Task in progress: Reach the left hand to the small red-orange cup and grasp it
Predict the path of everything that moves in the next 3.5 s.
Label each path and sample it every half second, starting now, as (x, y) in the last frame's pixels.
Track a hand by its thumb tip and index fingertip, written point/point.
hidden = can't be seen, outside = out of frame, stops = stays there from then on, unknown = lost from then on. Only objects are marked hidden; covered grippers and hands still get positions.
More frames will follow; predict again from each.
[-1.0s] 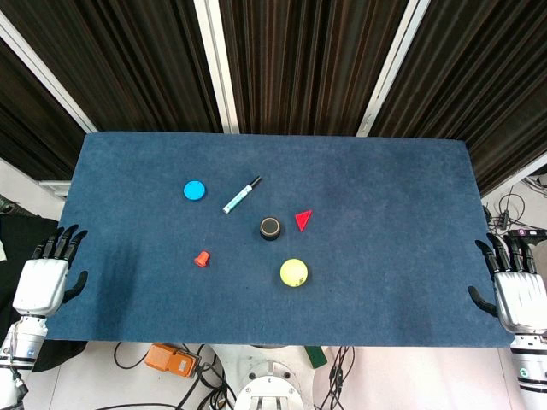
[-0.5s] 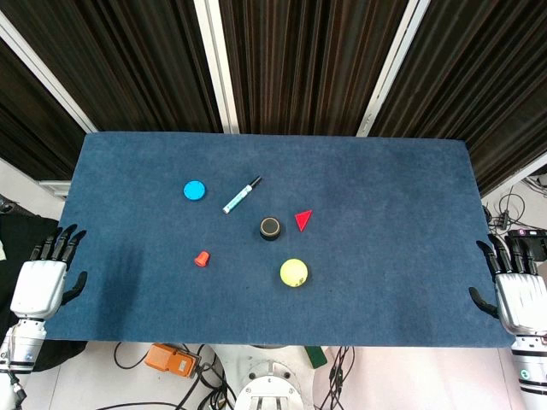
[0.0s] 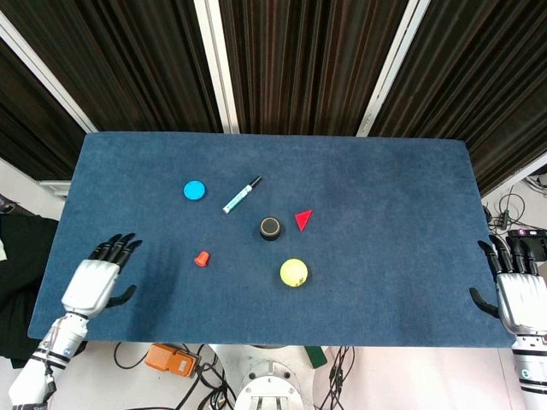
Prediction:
left hand: (134, 286)/(141, 241) (179, 285)/(199, 249) (193, 274)/(211, 244) (196, 271)/(212, 246) (198, 267)/(211, 247) (199, 262)/(210, 246) (199, 259)/(210, 244) (199, 257)/(211, 241)

